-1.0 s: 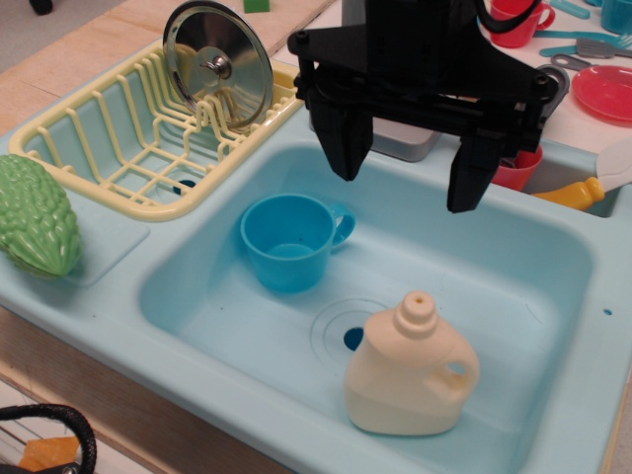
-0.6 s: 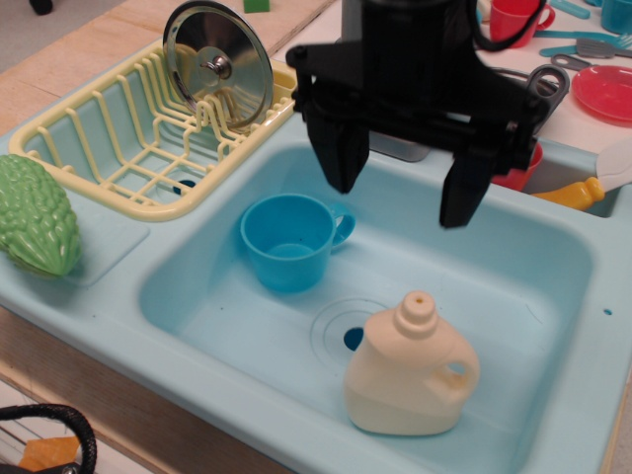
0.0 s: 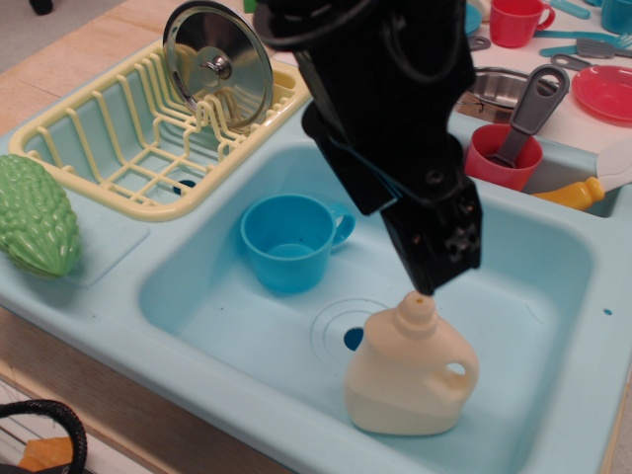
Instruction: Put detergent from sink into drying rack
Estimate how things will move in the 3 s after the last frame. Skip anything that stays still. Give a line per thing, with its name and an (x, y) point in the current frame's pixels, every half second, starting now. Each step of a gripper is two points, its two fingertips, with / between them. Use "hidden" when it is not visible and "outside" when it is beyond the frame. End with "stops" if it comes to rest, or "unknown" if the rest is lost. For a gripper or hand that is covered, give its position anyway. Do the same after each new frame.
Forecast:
cream detergent bottle: (409, 373) (409, 373) (405, 380) (389, 345) (334, 136) (207, 76) (162, 148)
black robot gripper: (407, 200)/(427, 293) (413, 270)/(418, 363) (413, 334)/(412, 418) (396, 328)/(390, 372) (342, 114)/(333, 148) (217, 28)/(200, 60) (182, 5)/(153, 48)

